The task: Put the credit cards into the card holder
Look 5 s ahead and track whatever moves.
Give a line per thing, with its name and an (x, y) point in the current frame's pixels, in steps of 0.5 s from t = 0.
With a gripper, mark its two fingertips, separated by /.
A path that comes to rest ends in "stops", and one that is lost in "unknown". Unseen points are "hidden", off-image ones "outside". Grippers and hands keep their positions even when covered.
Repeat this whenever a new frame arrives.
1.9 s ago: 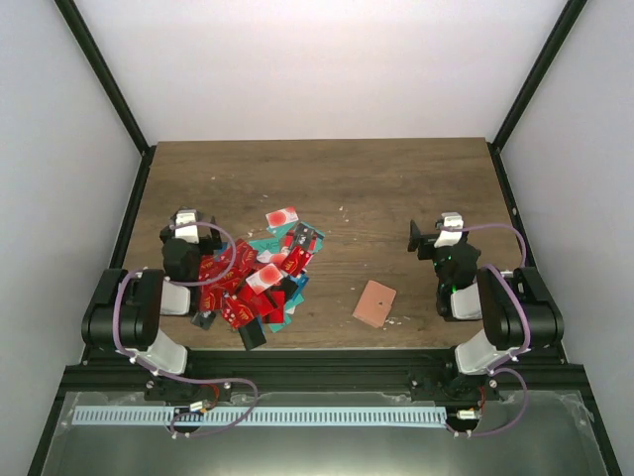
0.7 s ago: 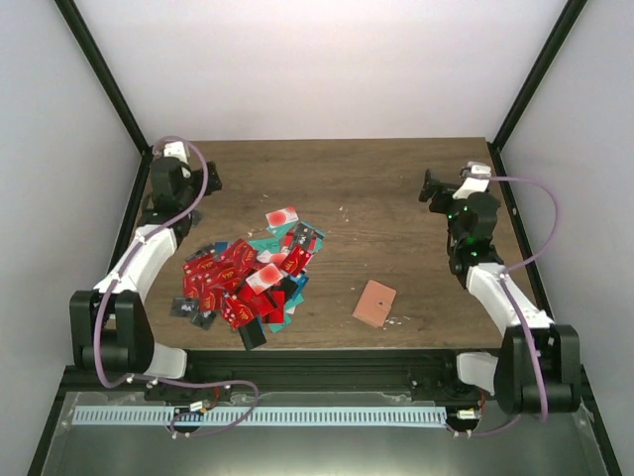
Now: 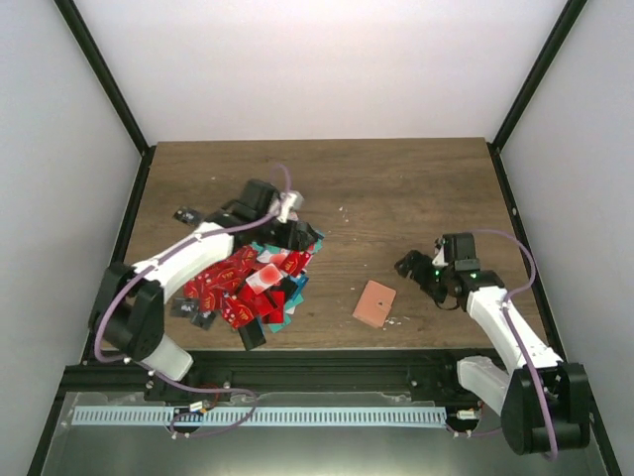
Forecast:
pink card holder: (374, 303) (374, 303) (374, 304) (374, 299) (373, 270) (373, 252) (374, 245) (372, 239) (374, 227) (366, 209) (367, 209)
robot's left gripper: (295, 234)/(318, 239) (345, 283)/(359, 287) (358, 294)/(367, 296) (366, 293)/(366, 293) (366, 258)/(367, 259) (366, 244)/(367, 244) (369, 236)/(370, 236) (369, 232)/(369, 232) (372, 223)/(372, 223) (361, 205)/(361, 205) (355, 200)/(356, 200)
robot's right gripper: (396, 265)/(421, 283) (388, 294)/(403, 308) (386, 299)/(397, 309) (387, 297)/(398, 307) (393, 257)/(407, 268) (381, 256)/(396, 265) (375, 248)/(391, 258) (375, 241)/(390, 251) (376, 243)/(390, 253) (381, 270)/(395, 278) (378, 235)/(391, 238)

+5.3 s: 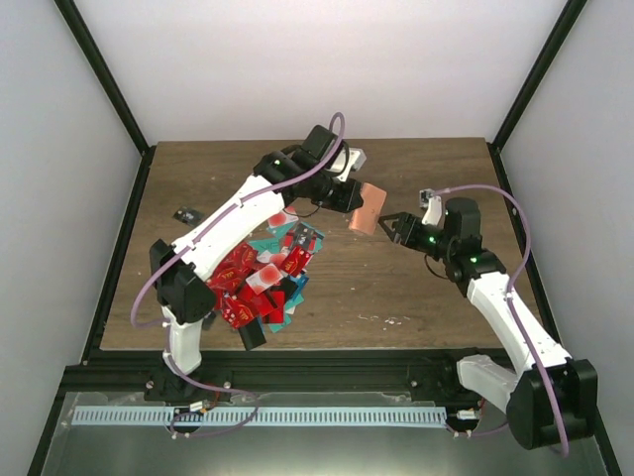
pink card holder: (368, 209) (370, 206) (371, 208) (369, 223) (365, 268) (368, 279) (363, 278) stops
robot's left gripper: (360, 203)/(360, 203) (362, 200)/(362, 200) (362, 202)/(363, 202) (360, 218)/(360, 218) (351, 265)/(352, 265) (337, 264)/(358, 268) (356, 263)/(377, 272) (346, 267)/(361, 274) (339, 281)/(346, 283) (343, 285)/(345, 285) (344, 286)/(346, 286)
robot's right gripper: (380, 219)/(393, 224) (384, 220)/(394, 225) (381, 221)/(385, 223) (382, 231)/(383, 231) (384, 278)/(385, 278) (383, 282)/(384, 283) (382, 275)/(382, 276) (385, 279)/(386, 279) (390, 282)/(395, 285) (388, 269)/(400, 275) (377, 266)/(385, 271)

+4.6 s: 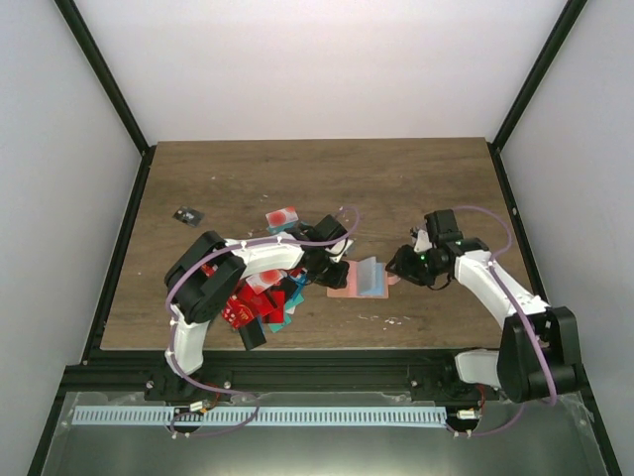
robot's left gripper: (344, 285)/(345, 286) (344, 286)/(346, 286) (342, 286)/(346, 287) (324, 265)/(326, 265) (280, 233)/(285, 234) (255, 255)/(262, 254) (258, 266)/(258, 266) (257, 278)/(257, 278) (260, 283)/(260, 282) (259, 276)/(259, 276) (252, 290)/(252, 290)
robot's right gripper: (387, 268)/(399, 274) (374, 266)/(382, 271) (348, 272)/(354, 276) (343, 273)/(350, 278) (341, 272)/(350, 277) (321, 258)/(331, 262) (290, 254)/(299, 258) (277, 262)/(287, 265) (272, 271)/(281, 274) stops

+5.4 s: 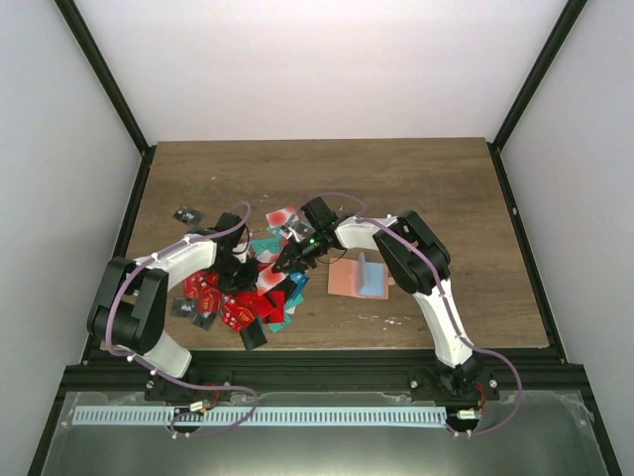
white card with red circles: (269, 279) (273, 276) (286, 265) (311, 284) (316, 288) (319, 291) (316, 282) (313, 268) (315, 270) (318, 269) (321, 265)
robot's left gripper: (256, 290)/(256, 290) (258, 275)/(259, 275) (272, 243)/(280, 243) (285, 239)/(293, 244) (307, 273)/(311, 286) (314, 291)/(315, 297) (318, 286)/(318, 287) (312, 259)/(312, 259) (318, 275)/(318, 275) (320, 272)/(321, 272) (322, 271)/(322, 271)
robot's right gripper: (273, 272)/(274, 273) (279, 268)/(280, 268) (292, 257)/(292, 257) (319, 278)/(319, 277) (323, 285)/(323, 284) (324, 286)/(324, 285) (325, 288)/(329, 265) (363, 247)/(385, 241) (380, 268)/(396, 270) (379, 277)/(391, 278) (355, 268)/(367, 268)

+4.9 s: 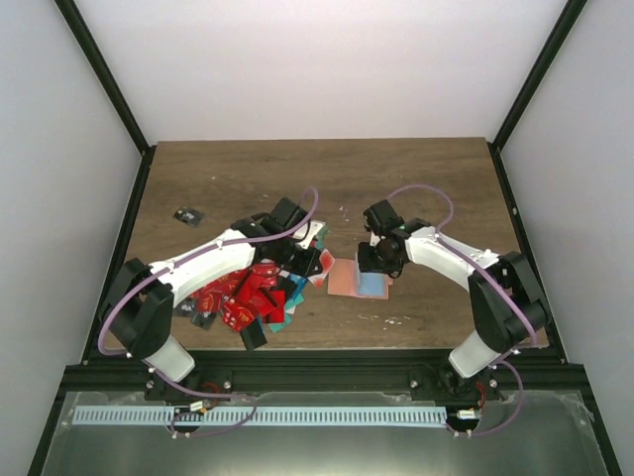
white card with red circles: (320, 267) (324, 254) (344, 248) (350, 255) (347, 264) (349, 270) (350, 274) (353, 274) (356, 272) (360, 272) (363, 272)
robot's left gripper: (321, 271)/(322, 271) (325, 258)/(325, 258) (347, 247)/(347, 247) (350, 259)/(350, 259) (347, 265)/(348, 265) (348, 272)/(348, 272) (352, 276)/(352, 276) (352, 276)/(352, 276) (357, 274)/(357, 274) stops
robot's right gripper: (359, 267)/(371, 267) (340, 271)/(352, 272) (346, 281)/(352, 283) (351, 279)/(357, 281) (370, 281)/(380, 285) (381, 287)/(392, 293) (376, 285)/(386, 291) (374, 285)/(384, 291) (373, 286)/(382, 292) (378, 284)/(388, 289) (385, 281)/(388, 283)

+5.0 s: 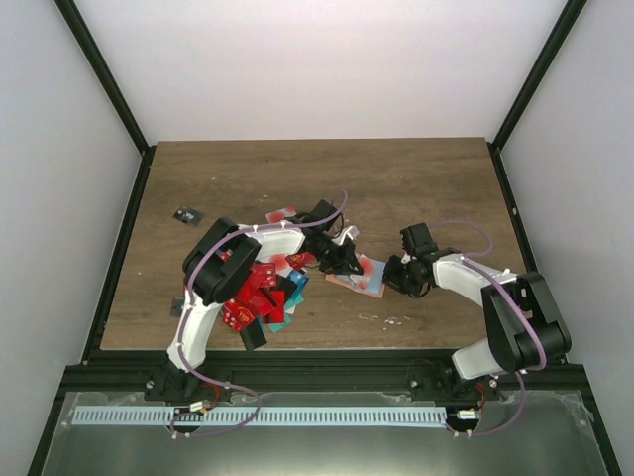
pink card holder: (357, 273) (357, 273) (354, 272) (349, 271) (349, 267) (349, 263) (348, 262) (346, 263) (341, 265) (338, 265) (337, 268)
white card with red circles: (363, 272) (363, 271) (359, 269) (352, 268) (354, 265) (353, 262) (353, 261) (353, 263) (352, 265) (348, 264) (346, 265)
robot's left gripper: (362, 274)/(362, 273) (363, 273)/(363, 273) (358, 270)/(358, 270) (352, 269)/(352, 269) (354, 267)/(354, 266) (354, 265)/(354, 265) (352, 264)/(353, 264) (358, 267)/(358, 267) (353, 272)/(360, 270) (343, 272)/(361, 267) (327, 266)/(349, 257)
robot's right gripper: (384, 281)/(388, 283) (384, 280)/(385, 281) (381, 280)/(383, 280) (377, 278)/(378, 279) (375, 277)/(376, 278) (373, 276)/(374, 277) (371, 275)/(372, 276) (370, 274)/(371, 275) (368, 270)/(369, 271) (366, 266)/(367, 266) (366, 264)/(368, 265)

